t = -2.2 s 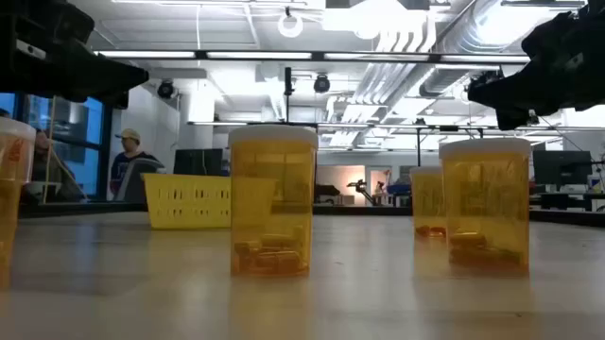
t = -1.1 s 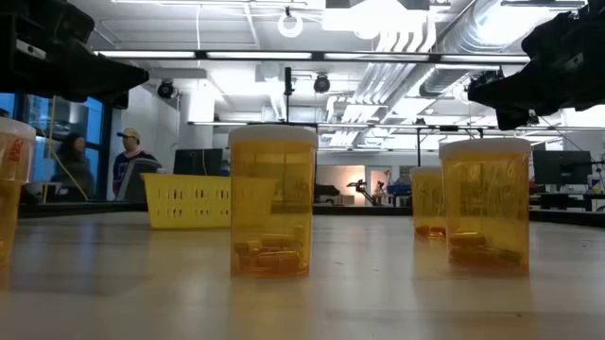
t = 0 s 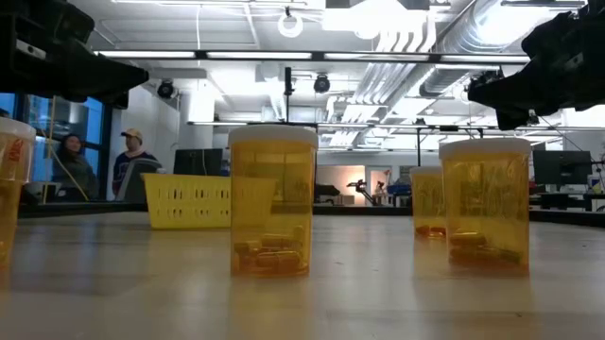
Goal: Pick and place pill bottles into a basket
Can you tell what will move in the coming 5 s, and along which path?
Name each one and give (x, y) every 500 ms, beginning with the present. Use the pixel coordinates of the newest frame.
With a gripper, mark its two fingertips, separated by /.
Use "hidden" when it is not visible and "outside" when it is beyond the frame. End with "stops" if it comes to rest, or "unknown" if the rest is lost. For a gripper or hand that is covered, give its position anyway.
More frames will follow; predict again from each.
robot's left gripper: (148, 78)/(142, 74) (148, 78)/(142, 74) (148, 78)/(142, 74) (148, 78)/(142, 74) (148, 78)/(142, 74) (148, 78)/(142, 74) (148, 78)/(142, 74) (149, 78)/(143, 75) (149, 78)/(144, 74) (158, 70)/(150, 61) (151, 17)/outside
robot's right gripper: (469, 98)/(469, 99) (469, 99)/(469, 99) (469, 99)/(469, 99) (469, 99)/(469, 99) (469, 99)/(469, 99) (469, 99)/(469, 99) (469, 98)/(469, 99) (469, 98)/(469, 98) (468, 82)/(468, 82) (470, 58)/(465, 66) outside/(469, 12)

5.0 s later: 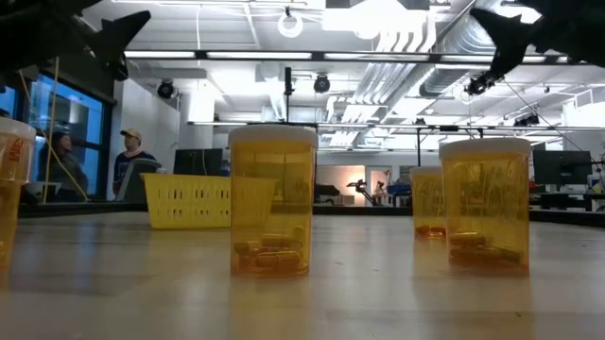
robot's left gripper: (151, 17)/outside (166, 2)/outside (173, 23)/outside (173, 27)/outside (173, 31)/(158, 1) (173, 36)/(158, 7) (175, 38)/(161, 10) (175, 39)/(161, 10) (175, 40)/(161, 11) (175, 45)/(162, 17) (175, 45)/(162, 17)
robot's right gripper: outside/(469, 12) outside/(451, 0) outside (456, 26)/(442, 47) (463, 88)/(449, 106) (481, 158)/(469, 169) (475, 196)/(465, 201) (458, 200)/(449, 205) (442, 192)/(434, 199) (435, 189)/(429, 195) (427, 205)/(422, 208)

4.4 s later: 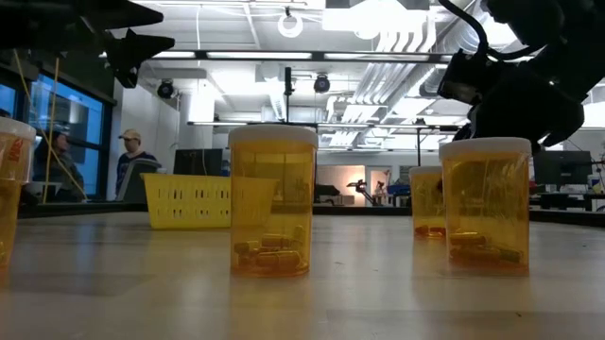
amber pill bottle with white cap: (431, 202) (431, 202) (430, 201) (429, 200) (423, 193) (376, 155) (330, 108) (286, 81) (257, 108) (248, 136) (239, 163)
robot's right gripper: (437, 191)/(431, 196) (428, 207)/(424, 209) (426, 204)/(422, 207) (427, 206)/(424, 208) (418, 197)/(416, 200) (380, 168)/(380, 178) (314, 94)/(315, 104) (282, 84)/(285, 95) (240, 111)/(245, 119) (234, 153)/(239, 157) (231, 162)/(236, 166)

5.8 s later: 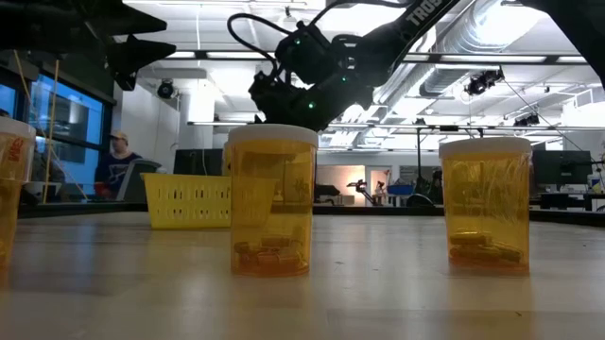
amber pill bottle with white cap: (239, 167) (232, 195) stops
robot's left gripper: (176, 51)/(165, 25) (176, 51)/(166, 25) (176, 48)/(166, 22) (177, 42)/(166, 14) stops
robot's right gripper: (230, 167)/(236, 171) (228, 164)/(235, 171) (220, 144)/(229, 153) (238, 132)/(242, 145) (283, 67)/(287, 81) (379, 42)/(376, 51) (487, 46)/(475, 66) outside/(538, 18) outside outside outside

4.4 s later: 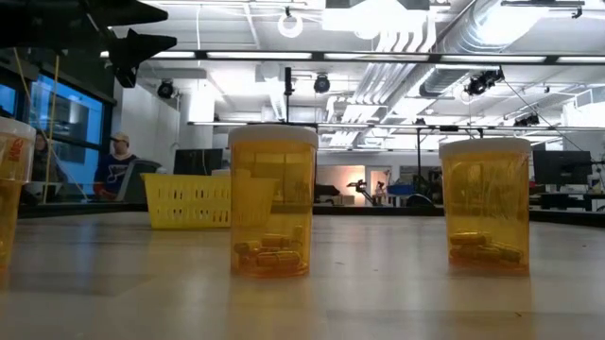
amber pill bottle with label: hidden hidden hidden hidden hidden hidden hidden hidden (540, 112) (403, 64) (303, 70)
robot's right gripper: outside outside outside outside outside outside outside outside (560, 101)/(531, 118) (407, 50)/(398, 67) (304, 61)/(299, 72)

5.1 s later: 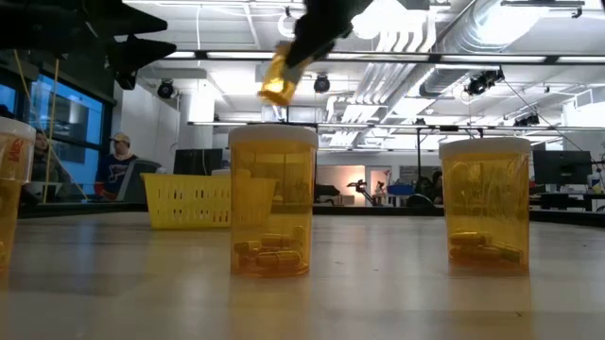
amber pill bottle with label: (285, 74) (244, 120) (243, 134) (249, 154) (251, 173) (250, 190) (250, 196) stops
robot's right gripper: (285, 65)/(281, 75) (247, 113)/(244, 117) (248, 132)/(242, 135) (253, 144)/(247, 146) (259, 161)/(252, 161) (257, 159)/(250, 161) (272, 128)/(266, 137) (306, 19)/(299, 34) outside outside (408, 5)/(400, 15)

